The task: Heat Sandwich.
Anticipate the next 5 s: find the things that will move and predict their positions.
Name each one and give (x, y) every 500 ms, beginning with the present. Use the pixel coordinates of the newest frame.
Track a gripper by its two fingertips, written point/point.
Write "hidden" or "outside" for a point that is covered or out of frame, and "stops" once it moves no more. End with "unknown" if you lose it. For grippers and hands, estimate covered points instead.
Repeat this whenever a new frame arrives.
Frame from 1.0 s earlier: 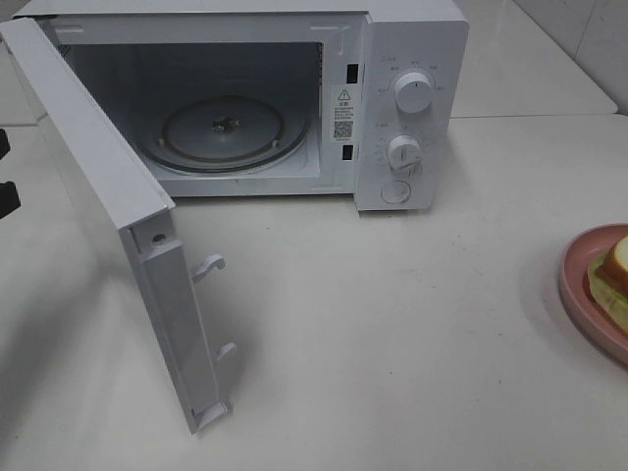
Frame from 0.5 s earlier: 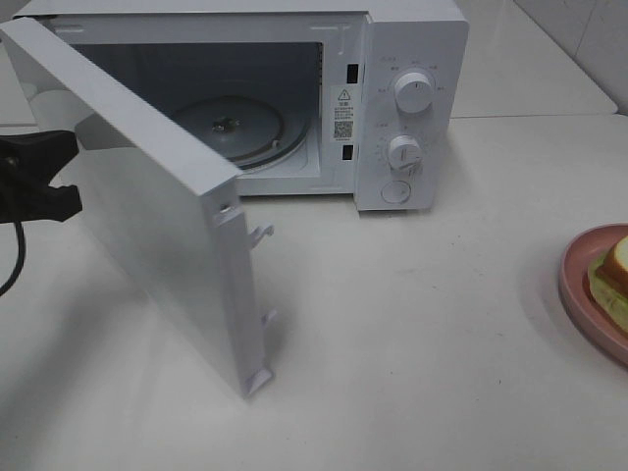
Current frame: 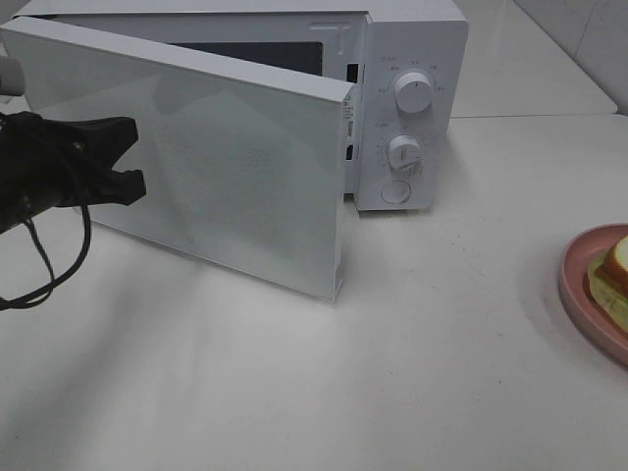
white microwave door: (182, 163) (195, 142) (202, 131) (203, 128) stops
black robot gripper: (143, 184)/(135, 130) (209, 162)/(185, 112) (271, 136)/(237, 92) (293, 133)/(258, 92) (315, 129)/(280, 91) (338, 126)/(302, 90) (346, 192)/(326, 157) (332, 242)/(333, 209) (283, 290)/(286, 243) (167, 253)/(168, 194) outside

